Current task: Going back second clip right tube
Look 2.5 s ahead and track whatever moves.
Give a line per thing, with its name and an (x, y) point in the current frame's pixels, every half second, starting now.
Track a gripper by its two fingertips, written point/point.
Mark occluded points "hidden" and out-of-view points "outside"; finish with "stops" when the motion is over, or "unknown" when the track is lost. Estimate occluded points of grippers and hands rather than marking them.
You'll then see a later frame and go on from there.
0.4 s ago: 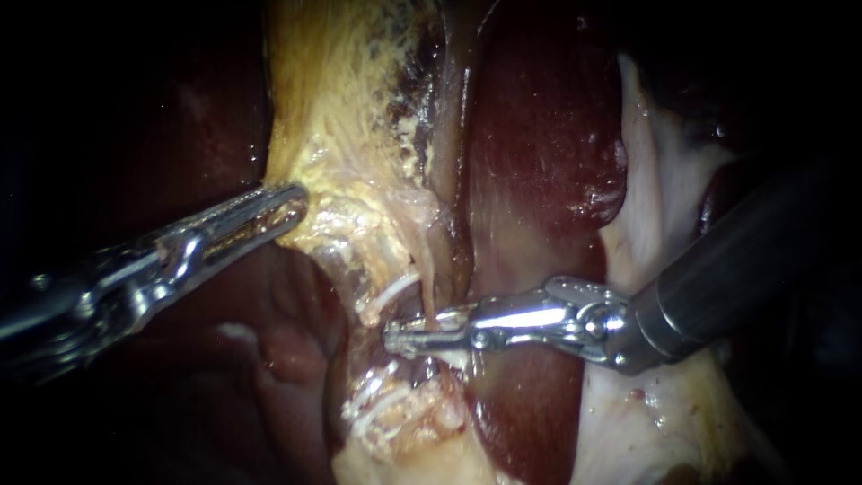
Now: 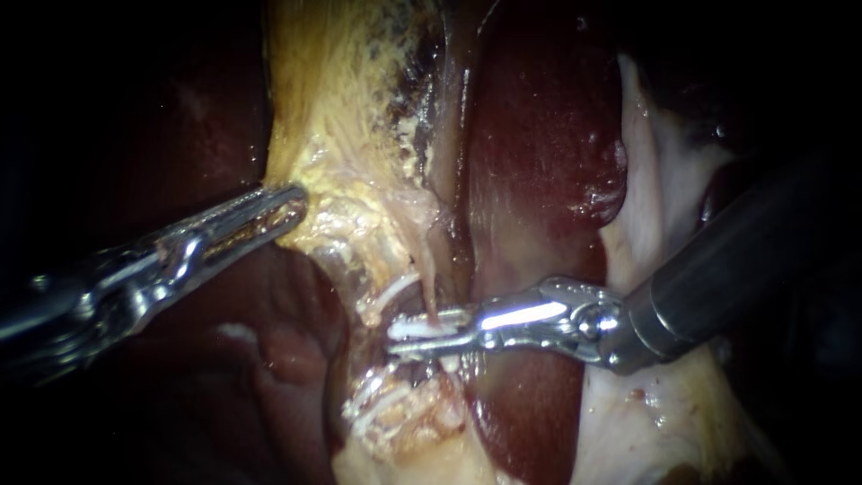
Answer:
white surgical clip: (424, 333) (428, 333) (411, 346) (426, 331) (428, 335) (436, 344)
yellowish gallbladder: (361, 132) (361, 132) (361, 132) (361, 132) (361, 132) (379, 140)
left gripper: (302, 191)/(303, 212) (303, 191)/(304, 212) (304, 191)/(304, 212) (304, 193)/(304, 213) (303, 193)/(303, 213) (337, 202)/(335, 225)
right gripper: (392, 322)/(388, 349) (404, 315)/(398, 365) (380, 325)/(369, 388) (432, 295)/(424, 352) (462, 278)/(477, 352) (494, 238)/(504, 321)

